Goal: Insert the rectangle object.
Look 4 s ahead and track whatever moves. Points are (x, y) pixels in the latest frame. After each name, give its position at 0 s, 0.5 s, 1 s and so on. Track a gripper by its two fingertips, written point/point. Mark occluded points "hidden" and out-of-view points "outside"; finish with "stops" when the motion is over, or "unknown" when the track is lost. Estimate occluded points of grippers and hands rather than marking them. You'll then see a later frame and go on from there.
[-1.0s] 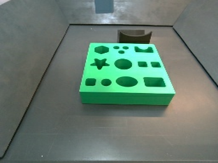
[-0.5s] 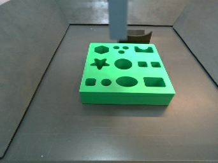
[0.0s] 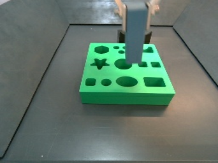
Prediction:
blue rectangular block: (136, 33) (144, 52) (144, 48) (145, 47) (148, 49) (149, 55) (152, 60) (156, 63) (159, 65)
robot gripper: (124, 31)/(147, 32) (134, 51)/(155, 53) (133, 46)/(154, 51) (134, 43)/(151, 50) (141, 46)/(152, 53) (146, 51)/(152, 59) (150, 55)/(152, 65) (155, 58)/(156, 68) (158, 60)/(159, 70)

